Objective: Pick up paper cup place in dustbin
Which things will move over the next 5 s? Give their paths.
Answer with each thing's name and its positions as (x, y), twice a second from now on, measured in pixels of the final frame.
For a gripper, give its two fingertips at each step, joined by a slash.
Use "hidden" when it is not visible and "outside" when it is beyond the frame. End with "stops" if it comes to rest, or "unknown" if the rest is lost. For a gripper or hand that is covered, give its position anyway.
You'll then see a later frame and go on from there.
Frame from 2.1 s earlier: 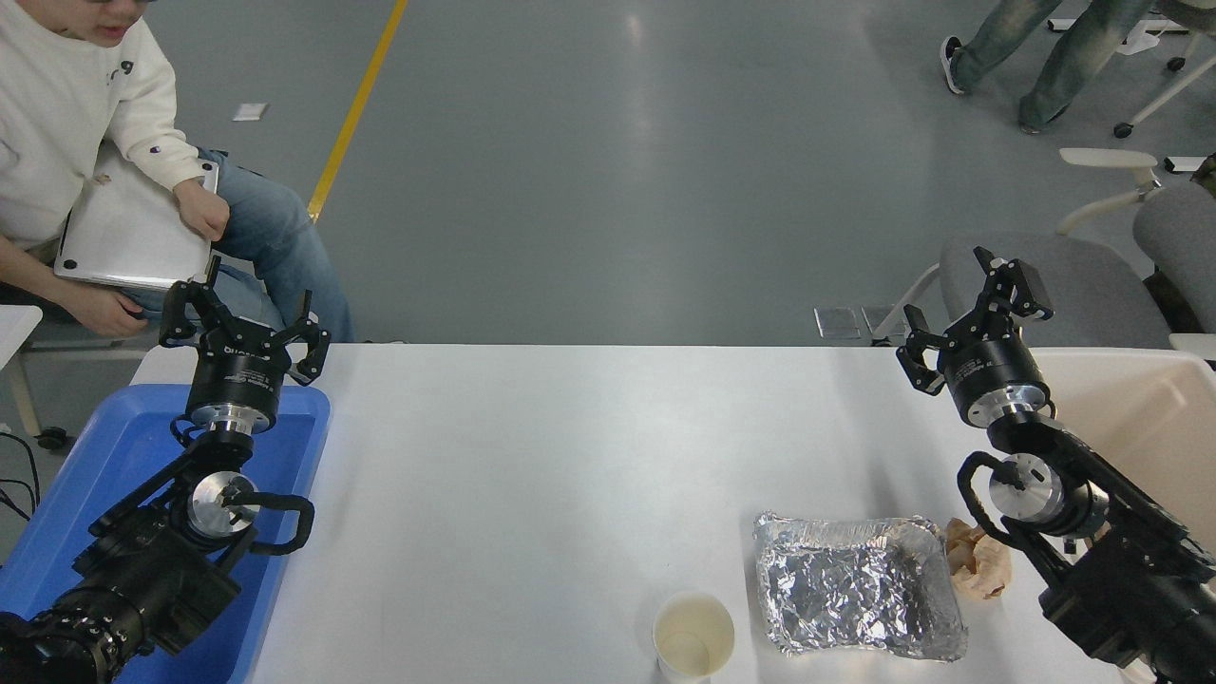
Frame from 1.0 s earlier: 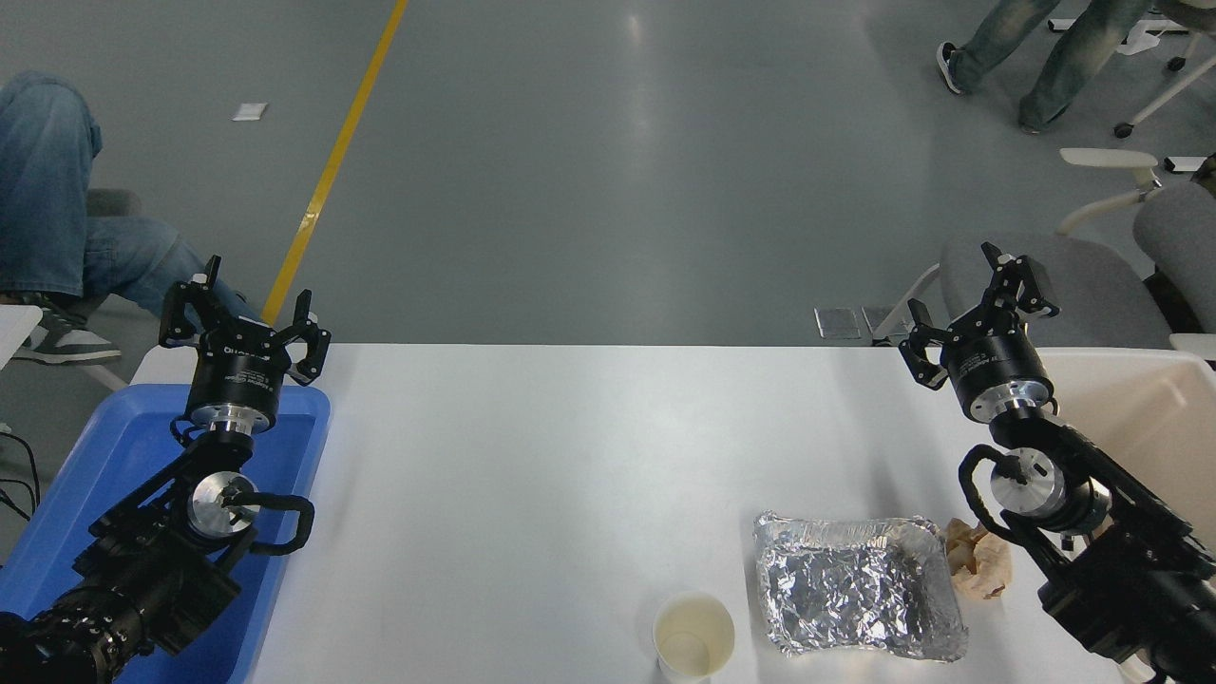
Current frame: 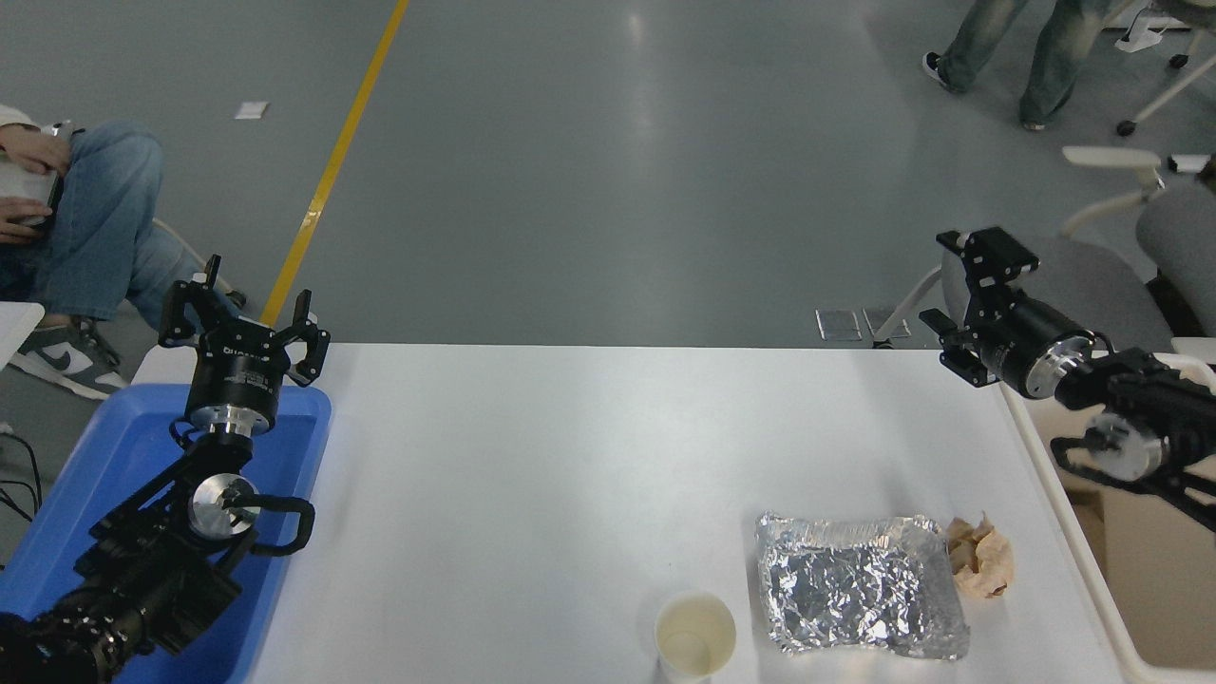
white paper cup: (693, 642) (693, 642) (693, 642) (693, 642) (693, 642) (693, 642) (693, 642) (693, 642) (693, 642) (704, 640) (715, 624)
robot's right gripper: (929, 245)/(923, 315) (901, 302)/(954, 348) (860, 318)/(945, 347) (918, 339)/(1035, 343) (836, 408)/(947, 396) (775, 546)/(870, 532) (744, 559)/(830, 546) (714, 616)/(801, 601) (702, 633)/(754, 627) (743, 635)/(743, 635) (746, 625)/(746, 625)

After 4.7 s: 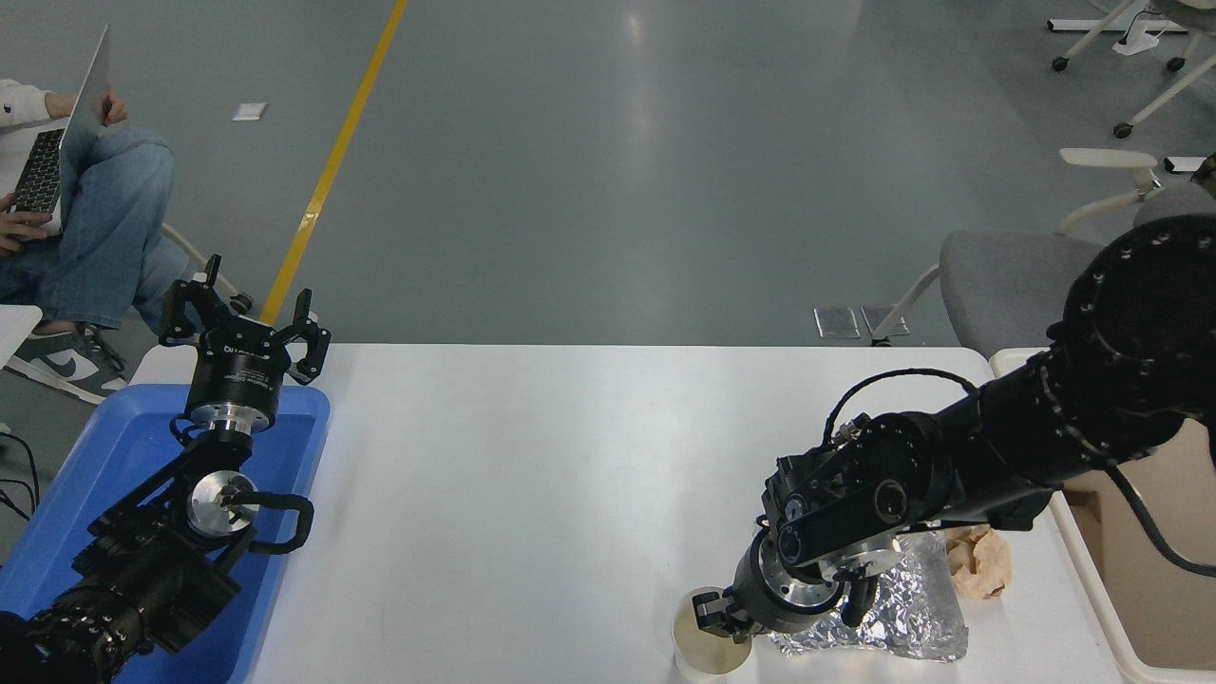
white paper cup: (711, 638) (718, 616) (768, 469) (801, 388) (1023, 372) (1172, 405) hidden (1214, 475) (1206, 486) (1157, 543) (1113, 595)
robot's right gripper: (744, 635)/(744, 635) (762, 609)/(762, 609) (817, 463)/(817, 463) (868, 376)/(868, 376) (1085, 348)/(1085, 348) outside outside outside outside outside (1204, 409)/outside

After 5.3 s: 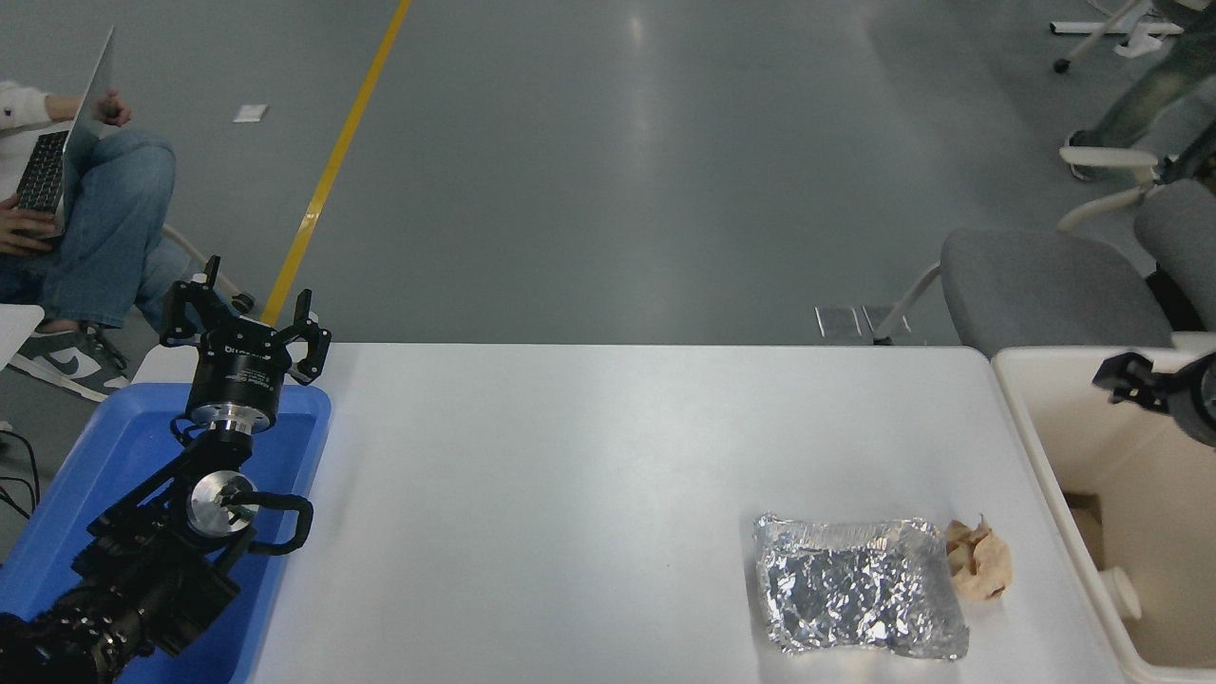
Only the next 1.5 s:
robot's right gripper: (1127, 396)/outside (948, 348)/(1041, 379) (868, 361)/(974, 369) (906, 369)/(1025, 369)

